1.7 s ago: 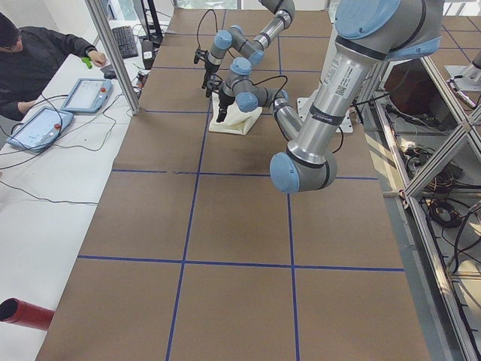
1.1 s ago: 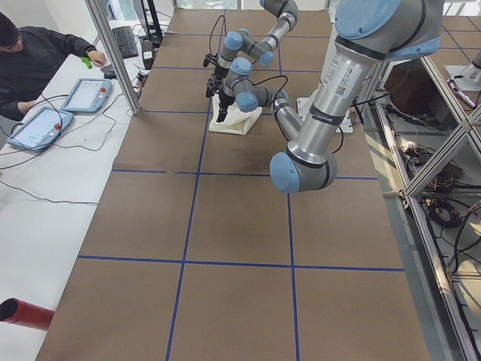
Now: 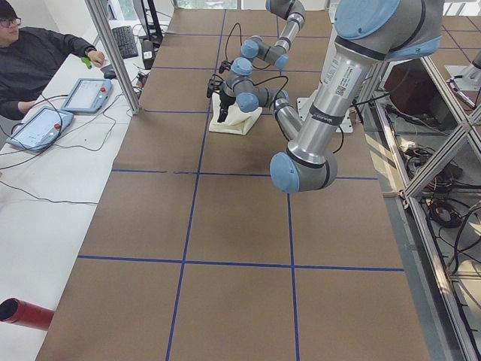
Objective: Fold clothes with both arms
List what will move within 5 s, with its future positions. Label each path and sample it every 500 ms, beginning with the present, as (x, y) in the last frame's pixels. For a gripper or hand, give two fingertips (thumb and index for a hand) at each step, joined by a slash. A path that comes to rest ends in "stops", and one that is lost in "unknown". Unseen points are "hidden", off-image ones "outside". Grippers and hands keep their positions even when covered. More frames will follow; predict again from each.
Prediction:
hand on the left: (35, 102)/(31, 111) (27, 101)/(25, 110) (18, 100)/(19, 109) (12, 99)/(16, 106) (14, 97)/(20, 101) (14, 98)/(20, 102) (13, 100)/(19, 103) (10, 100)/(15, 104) (5, 101)/(10, 105) (18, 91)/(21, 97) (37, 78)/(38, 86)
hand on the right: (92, 61)/(99, 65) (80, 61)/(84, 65) (68, 60)/(69, 66) (59, 60)/(58, 66) (59, 57)/(57, 63) (60, 58)/(57, 64) (60, 59)/(58, 64) (61, 59)/(58, 65) (61, 59)/(59, 65) (61, 60)/(59, 67) (60, 61)/(57, 69)
robot's left gripper: (219, 122)/(221, 107) (219, 122)/(221, 107) (219, 122)/(221, 107) (220, 121)/(222, 107) (236, 120)/(237, 105) (245, 120)/(245, 104) (241, 122)/(242, 105) (240, 124)/(240, 107) (243, 121)/(243, 105) (245, 120)/(245, 104) (246, 115)/(246, 110)
robot's right gripper: (227, 101)/(229, 97) (228, 100)/(228, 99) (221, 93)/(221, 93) (217, 91)/(218, 89) (207, 81)/(211, 74) stops

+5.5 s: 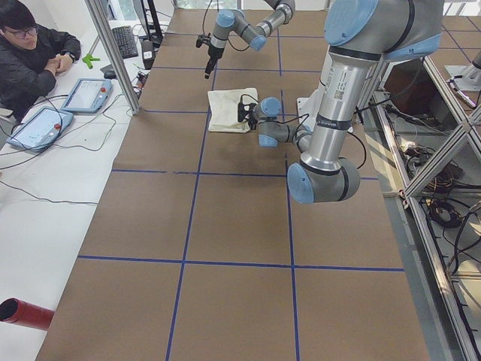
robot's left gripper: (248, 120)/(248, 119) (248, 122)/(248, 120) (240, 124)/(241, 109) (243, 112)/(243, 94) (248, 120)/(247, 102) (249, 128)/(247, 111) (250, 127)/(249, 111) (244, 115)/(244, 98) (227, 117)/(231, 101) (199, 153)/(211, 139) (206, 214)/(216, 193)
robot's right gripper: (207, 79)/(212, 71) (207, 79)/(212, 71) (207, 79)/(211, 71) (207, 79)/(211, 71) (207, 79)/(211, 71) (207, 79)/(211, 71) (207, 79)/(211, 71) (204, 72)/(208, 64) (208, 41)/(209, 32) (226, 6)/outside (247, 4)/outside

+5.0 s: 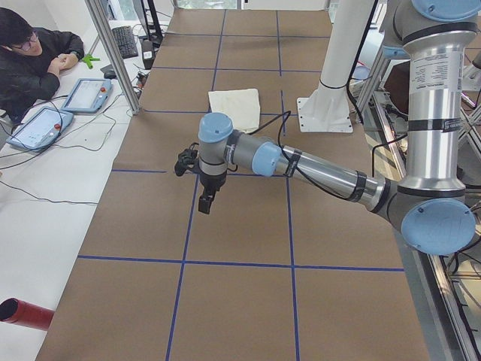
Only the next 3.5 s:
robot's left gripper: (205, 210)/(215, 189) (219, 258)/(230, 233) (220, 268)/(231, 243) (230, 270)/(238, 243) (230, 267)/(238, 241) stops

